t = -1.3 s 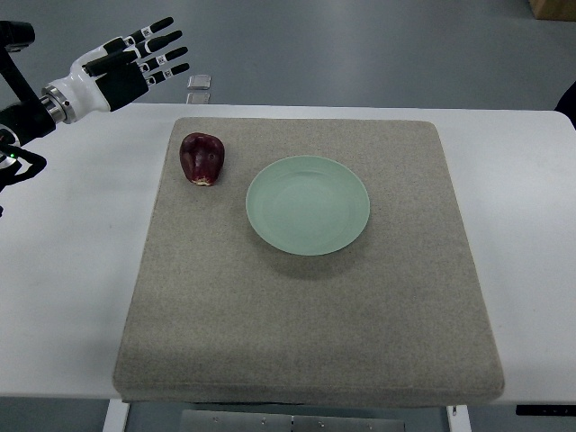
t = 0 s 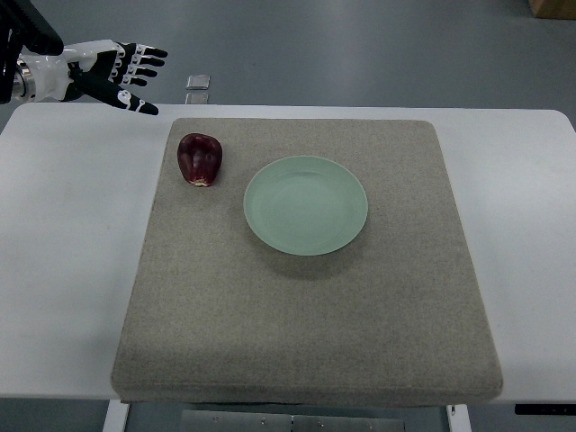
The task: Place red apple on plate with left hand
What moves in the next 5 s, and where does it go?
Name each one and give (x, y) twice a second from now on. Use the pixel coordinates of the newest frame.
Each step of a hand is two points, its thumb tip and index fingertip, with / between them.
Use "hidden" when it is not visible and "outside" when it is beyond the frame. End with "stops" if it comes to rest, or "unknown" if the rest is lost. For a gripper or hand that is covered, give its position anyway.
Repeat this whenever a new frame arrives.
red apple: (202, 159) (202, 159) (202, 159) (202, 159) (202, 159) (202, 159) (202, 159) (202, 159) (202, 159) (202, 154) (246, 154)
left robot hand: (157, 112)/(167, 54) (144, 173)/(168, 103) (148, 175)/(173, 105) (154, 174)/(181, 104) (153, 172)/(182, 102) (159, 175)/(188, 107) (178, 181)/(205, 117) (190, 188)/(217, 125) (196, 186)/(221, 131) (199, 179)/(220, 128) (239, 182)/(268, 130)

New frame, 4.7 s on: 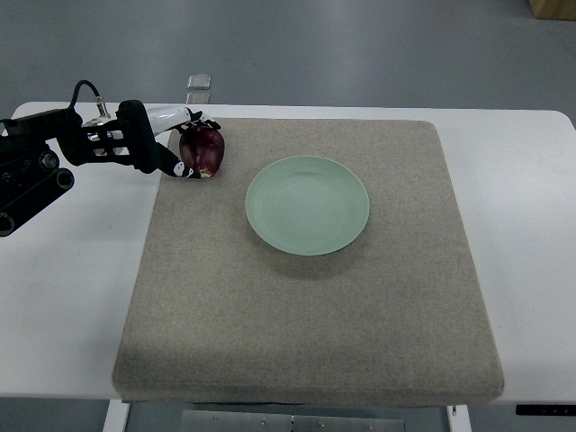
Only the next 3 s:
red apple: (202, 151) (272, 156) (296, 193) (290, 197) stops
left robot hand: (200, 176)/(220, 127) (261, 185)/(296, 131) (285, 220)/(321, 172) (274, 188)/(309, 120) (226, 124)/(253, 70) (152, 39)/(165, 21) (113, 7)/(123, 0)

